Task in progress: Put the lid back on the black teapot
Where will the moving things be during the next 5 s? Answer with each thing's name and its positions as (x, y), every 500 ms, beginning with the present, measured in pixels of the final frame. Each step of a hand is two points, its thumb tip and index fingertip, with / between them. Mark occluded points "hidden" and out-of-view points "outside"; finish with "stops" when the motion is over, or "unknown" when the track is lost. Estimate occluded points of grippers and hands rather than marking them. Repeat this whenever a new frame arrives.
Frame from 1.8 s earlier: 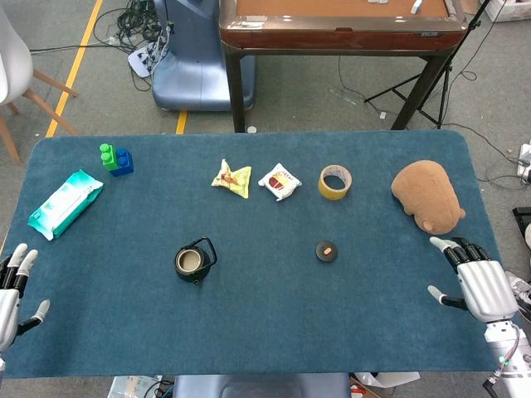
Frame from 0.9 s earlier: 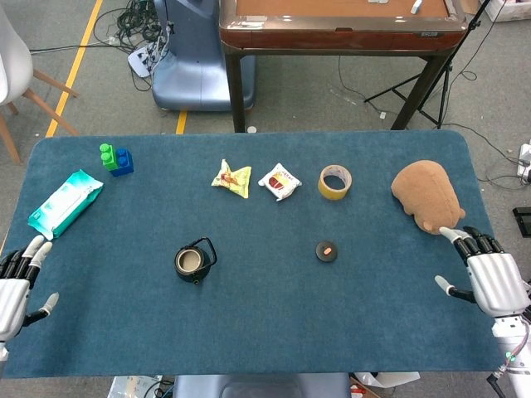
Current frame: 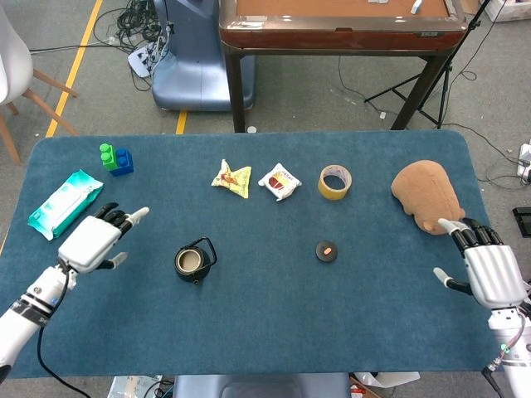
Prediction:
black teapot: (194, 261) (194, 261) (194, 261) (194, 261) (194, 261) (194, 261) (194, 262) (192, 262) (198, 257) (215, 249) (233, 250)
left robot hand: (125, 255)/(148, 210) (159, 246)/(189, 207) (187, 247)/(220, 214) (203, 238)/(223, 213) (217, 233)/(227, 213) (223, 239)/(233, 221) (219, 242)/(230, 223) (213, 242)/(226, 221) (210, 237)/(220, 218) (214, 230)/(222, 214) (238, 226)/(247, 211)
right robot hand: (436, 269)/(440, 221) (432, 268)/(436, 218) (435, 268)/(438, 219) (438, 268)/(441, 219) (441, 269)/(446, 220) (447, 271)/(454, 222) (450, 272)/(457, 223) (450, 272)/(457, 223) (447, 271)/(454, 222) stops

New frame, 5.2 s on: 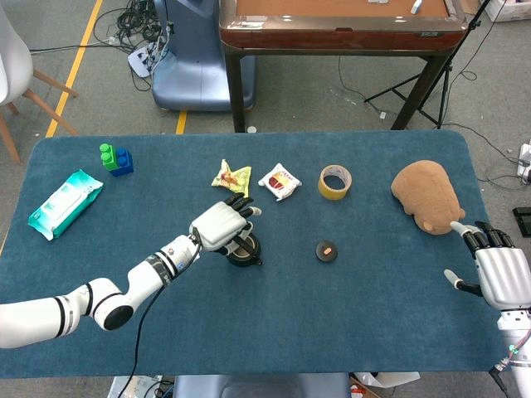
black teapot: (243, 247) (262, 251) (268, 244) stops
left robot hand: (251, 226)/(260, 211) (270, 227)/(278, 212) (277, 222)/(284, 208) (276, 224)/(282, 211) (260, 241)/(284, 216) (237, 235)/(265, 206) (174, 216)/(192, 177) (102, 240)/(109, 197) (83, 263)/(84, 220) (76, 278)/(74, 234) (76, 282)/(74, 238)
right robot hand: (446, 271)/(452, 224) (450, 272)/(456, 224) (453, 272)/(459, 224) (454, 273)/(461, 225) (454, 273)/(461, 225) (450, 271)/(456, 223) (432, 271)/(431, 224) (397, 270)/(384, 234) (372, 270)/(357, 236) (350, 266)/(333, 234) (336, 264)/(319, 235)

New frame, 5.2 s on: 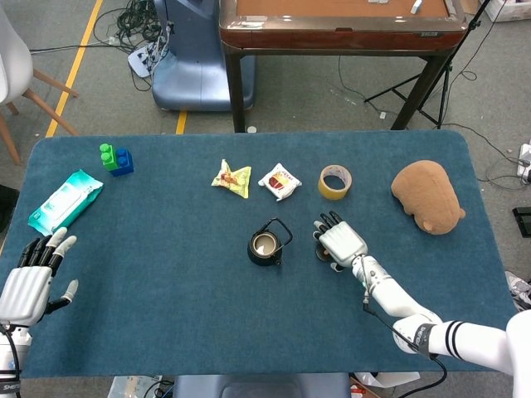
round black lid with orange knob: (327, 251) (327, 251) (328, 251) (314, 247) (292, 243) (273, 241) (267, 243) stops
red and white paper cup: hidden hidden (92, 91) (131, 48) hidden hidden hidden hidden hidden hidden hidden
left robot hand: (76, 282)/(75, 238) (76, 282)/(75, 239) (76, 282)/(74, 238) (76, 281)/(74, 237) (76, 283)/(74, 239) (75, 285)/(74, 240) (74, 286)/(72, 242) (71, 287)/(70, 242) (68, 284)/(66, 240) (65, 279)/(61, 235) (65, 279)/(61, 234)
right robot hand: (333, 265)/(315, 236) (332, 264)/(315, 237) (332, 263)/(317, 238) (319, 260)/(304, 231) (299, 255)/(279, 227) (282, 252)/(260, 226) (275, 253)/(253, 227) (272, 251)/(247, 226) (284, 242)/(259, 212) (346, 222)/(332, 186) (433, 243)/(429, 202)
person's right hand: outside outside (80, 82)/(96, 80) (121, 33)/(139, 35) outside outside outside outside outside outside outside
person's left hand: outside outside outside (151, 55)/(163, 52) (134, 38)/(147, 36) (77, 18)/(86, 16) (47, 8)/(53, 7) outside outside outside outside

